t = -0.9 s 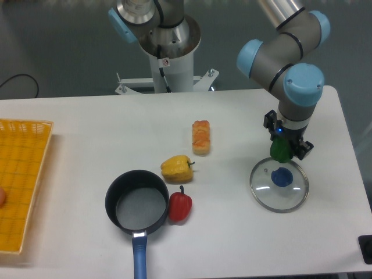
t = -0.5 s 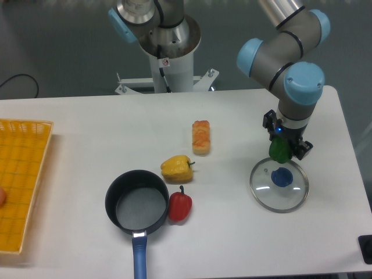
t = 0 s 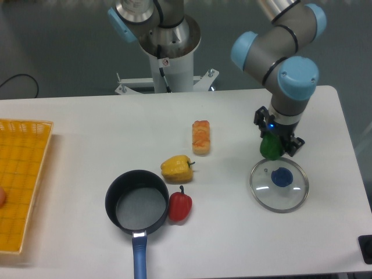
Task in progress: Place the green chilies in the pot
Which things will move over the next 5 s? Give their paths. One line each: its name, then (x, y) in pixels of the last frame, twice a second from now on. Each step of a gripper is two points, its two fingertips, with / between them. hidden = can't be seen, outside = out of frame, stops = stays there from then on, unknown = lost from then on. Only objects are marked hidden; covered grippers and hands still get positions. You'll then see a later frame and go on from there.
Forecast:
green bell pepper: (271, 147) (247, 140) (218, 147) (189, 155) (173, 171) (151, 188) (138, 194) (140, 199) (141, 205) (142, 209) (143, 209)
gripper: (280, 156)/(265, 142) (255, 148)/(239, 133) (222, 153)/(206, 139) (199, 161)/(183, 147) (184, 178)/(167, 165) (162, 193)/(143, 183) (149, 199)/(129, 189) (149, 202)/(128, 192) (156, 210)/(129, 197) (171, 207)/(144, 195) (186, 202)/(157, 190)

